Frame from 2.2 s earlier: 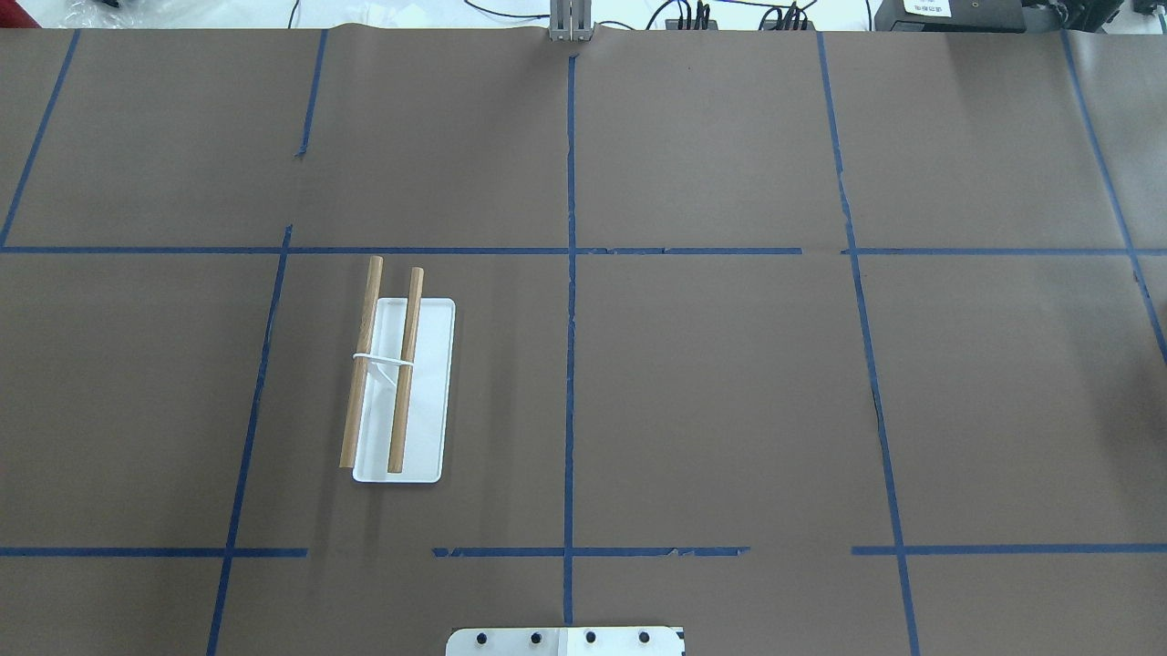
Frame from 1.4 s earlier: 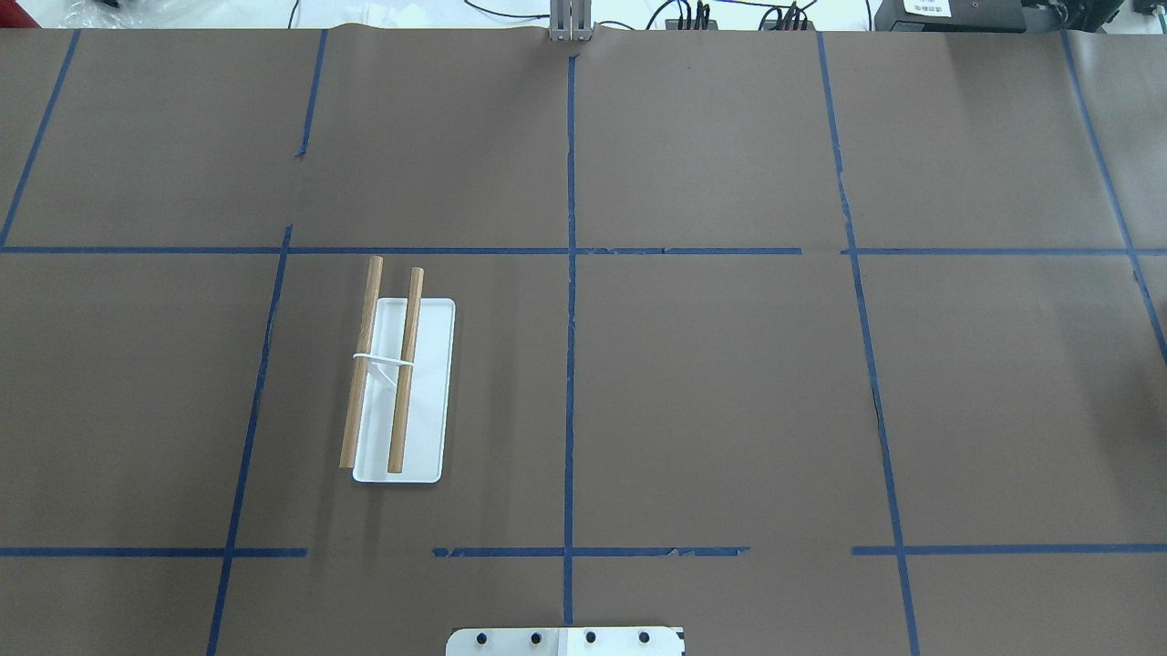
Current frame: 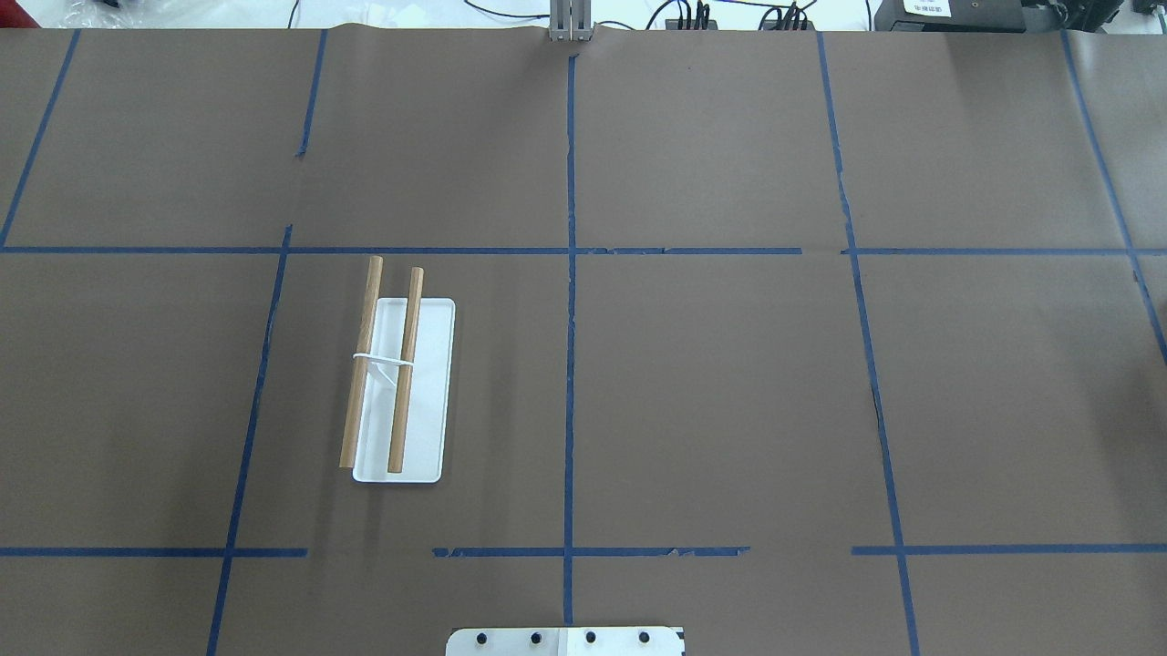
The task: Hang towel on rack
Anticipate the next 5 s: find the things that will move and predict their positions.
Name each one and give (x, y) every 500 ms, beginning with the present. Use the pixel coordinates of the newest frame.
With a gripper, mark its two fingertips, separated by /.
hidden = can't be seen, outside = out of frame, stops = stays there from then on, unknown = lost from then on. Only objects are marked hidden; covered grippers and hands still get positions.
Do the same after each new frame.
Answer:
purple towel: hidden hidden hidden hidden hidden hidden hidden (1125, 257) (1045, 179) (907, 170) (782, 202)
robot's left gripper: outside outside outside outside outside outside outside outside outside outside/(62, 99) (231, 144)/(290, 149)
robot's right gripper: outside outside outside outside outside outside outside outside (1062, 128)/(1064, 127) (928, 140)/(929, 139) (821, 167)/(823, 166)

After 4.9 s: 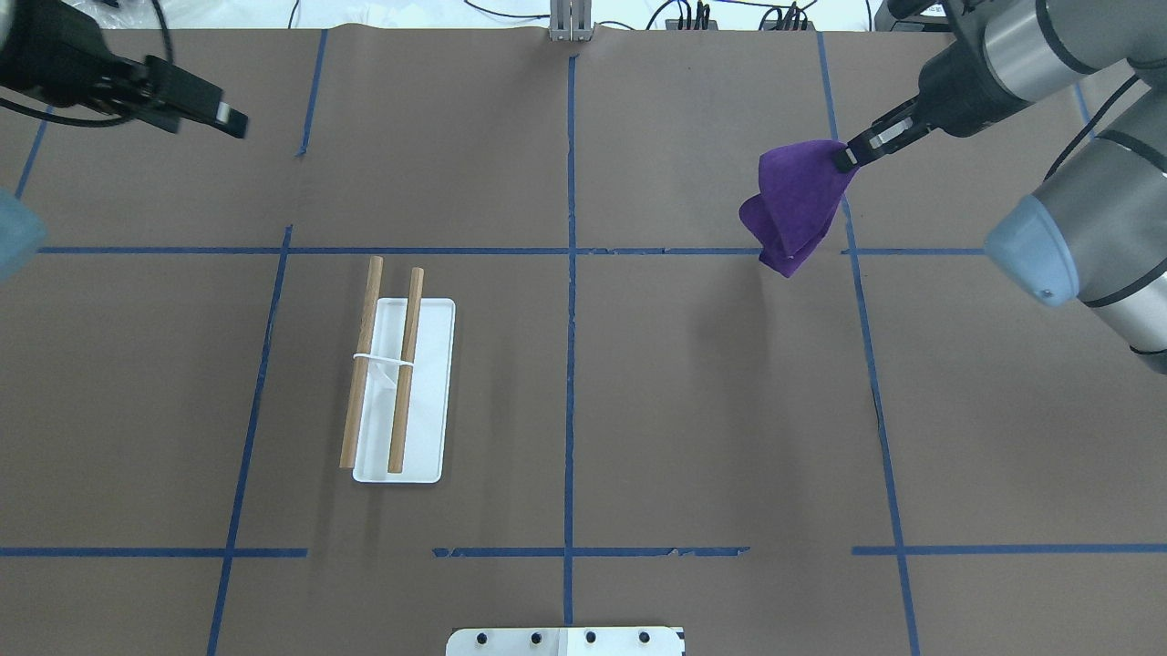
purple towel: (797, 202) (731, 217) (654, 247) (599, 260) (573, 259) (557, 278) (569, 276) (560, 278) (548, 281) (536, 284) (535, 287)
robot's left gripper: (173, 123)/(235, 128) (352, 199)/(408, 191) (418, 212)/(473, 193) (450, 236)/(506, 217) (489, 257)/(532, 245) (494, 263)/(539, 246) (441, 231)/(500, 193) (453, 238)/(514, 194) (483, 267)/(540, 225) (517, 256)/(527, 249) (519, 255)/(520, 255)
robot's right gripper: (840, 163)/(842, 162) (767, 182)/(769, 180) (682, 220)/(684, 219) (619, 243)/(621, 241) (600, 238)/(602, 236) (584, 256)/(586, 254) (593, 252)/(595, 251) (568, 254)/(570, 252) (552, 253)/(555, 251) stops

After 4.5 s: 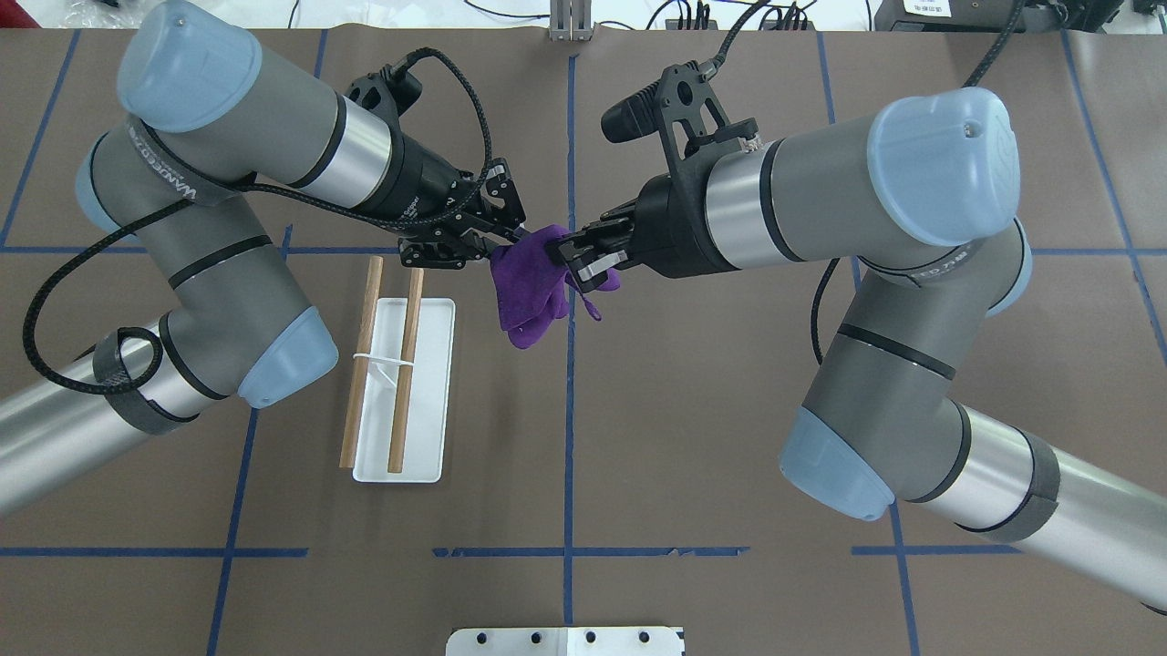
purple towel: (536, 284) (535, 286) (529, 294) (512, 314) (455, 314) (385, 296) (367, 294) (407, 295) stops
robot's left gripper: (514, 258)/(529, 247) (519, 255)/(521, 254) (515, 255)/(516, 254) (496, 257)/(497, 256) (408, 234)/(409, 233) (307, 253)/(308, 252) (274, 273)/(275, 273) (237, 276)/(276, 272) (108, 241)/(168, 260) outside outside
robot's right gripper: (554, 254)/(556, 252) (558, 255)/(560, 253) (564, 263)/(575, 255) (591, 306)/(650, 269) (681, 286)/(753, 259) (789, 250)/(860, 224) (856, 238)/(925, 208) (915, 222)/(983, 193) (1075, 205)/(1137, 173) outside outside

